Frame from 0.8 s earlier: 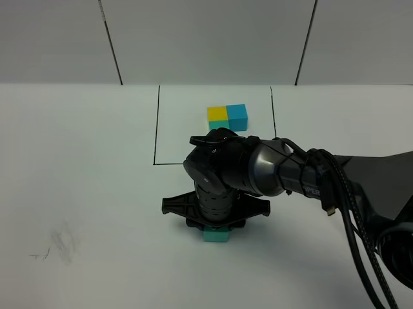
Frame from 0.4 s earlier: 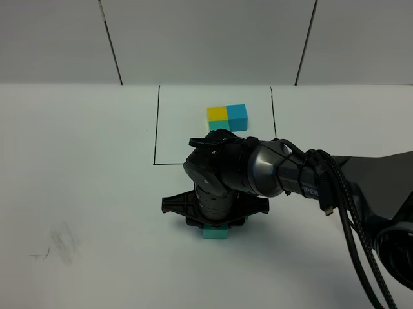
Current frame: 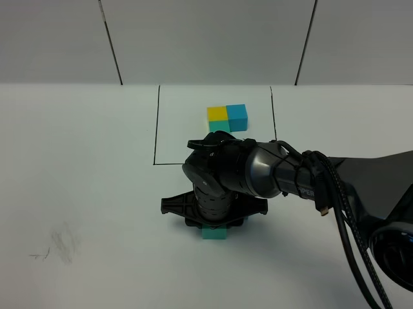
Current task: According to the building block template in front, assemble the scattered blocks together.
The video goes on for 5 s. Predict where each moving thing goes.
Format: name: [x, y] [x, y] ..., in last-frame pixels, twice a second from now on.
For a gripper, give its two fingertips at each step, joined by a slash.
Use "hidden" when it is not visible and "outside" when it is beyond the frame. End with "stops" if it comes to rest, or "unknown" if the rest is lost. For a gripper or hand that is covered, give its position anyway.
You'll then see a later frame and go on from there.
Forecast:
black robot gripper: [201, 227]/[228, 227] [201, 227]/[228, 227] [201, 227]/[228, 227] [198, 229]/[230, 229] [186, 221]/[237, 220] [216, 176]/[280, 170] [308, 90]/[370, 72] outside outside outside outside

